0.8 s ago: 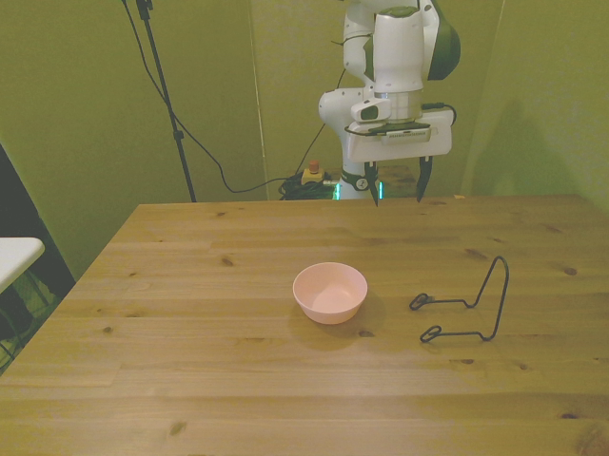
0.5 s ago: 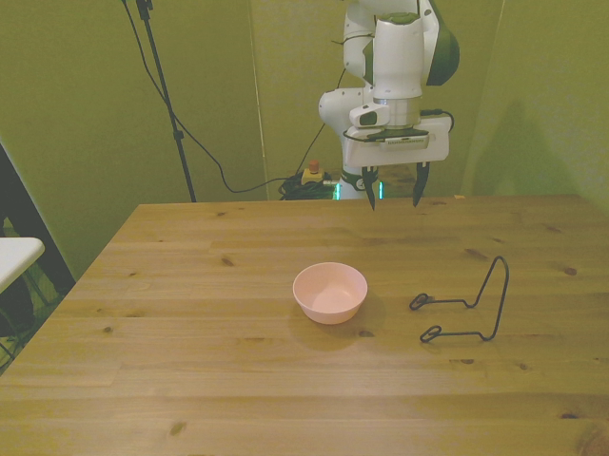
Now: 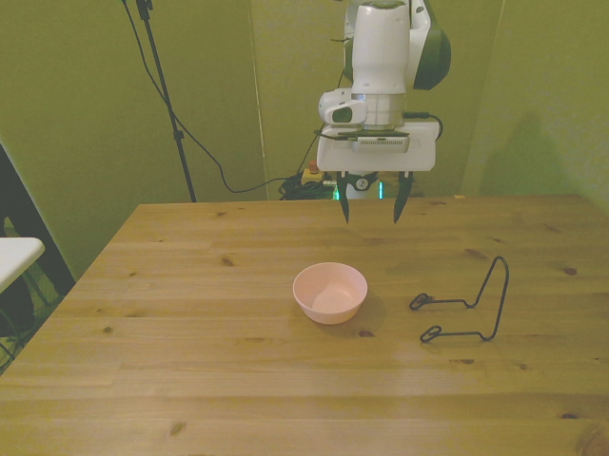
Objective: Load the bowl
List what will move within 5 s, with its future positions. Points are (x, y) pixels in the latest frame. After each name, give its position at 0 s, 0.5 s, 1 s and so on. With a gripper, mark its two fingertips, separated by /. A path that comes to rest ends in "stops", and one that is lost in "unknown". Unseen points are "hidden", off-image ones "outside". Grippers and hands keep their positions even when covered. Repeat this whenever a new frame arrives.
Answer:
pink bowl: (330, 293) (330, 293) (330, 293) (330, 293) (330, 293) (328, 293) (337, 267) (368, 245) (416, 255) (441, 269) (451, 268)
robot gripper: (347, 223)/(395, 223) (339, 254)/(389, 257) (335, 283)/(386, 287) (337, 299)/(383, 303) (345, 304)/(375, 307) (352, 303)/(367, 307) (362, 262)/(373, 271) (391, 225)/(404, 236) (439, 233)/(453, 241) (460, 246)/(475, 251) (466, 244)/(481, 247)

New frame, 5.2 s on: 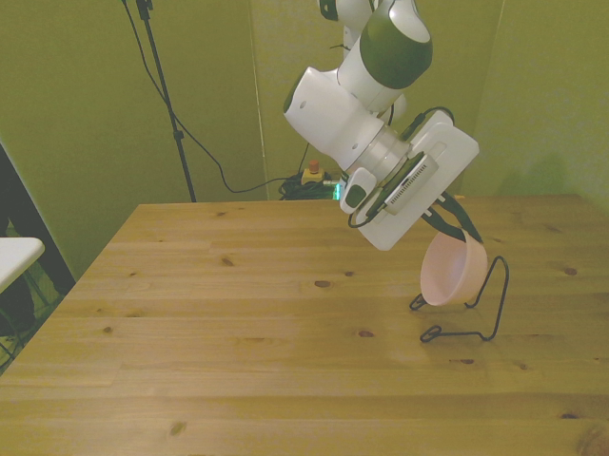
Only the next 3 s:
pink bowl: (454, 268) (464, 276) (469, 287) (469, 292) stops
robot gripper: (467, 242)/(482, 244) (475, 248)/(491, 249) (480, 260)/(496, 261) (479, 266)/(495, 266) (479, 270)/(496, 270) (484, 274)/(502, 262) (489, 276)/(508, 252)

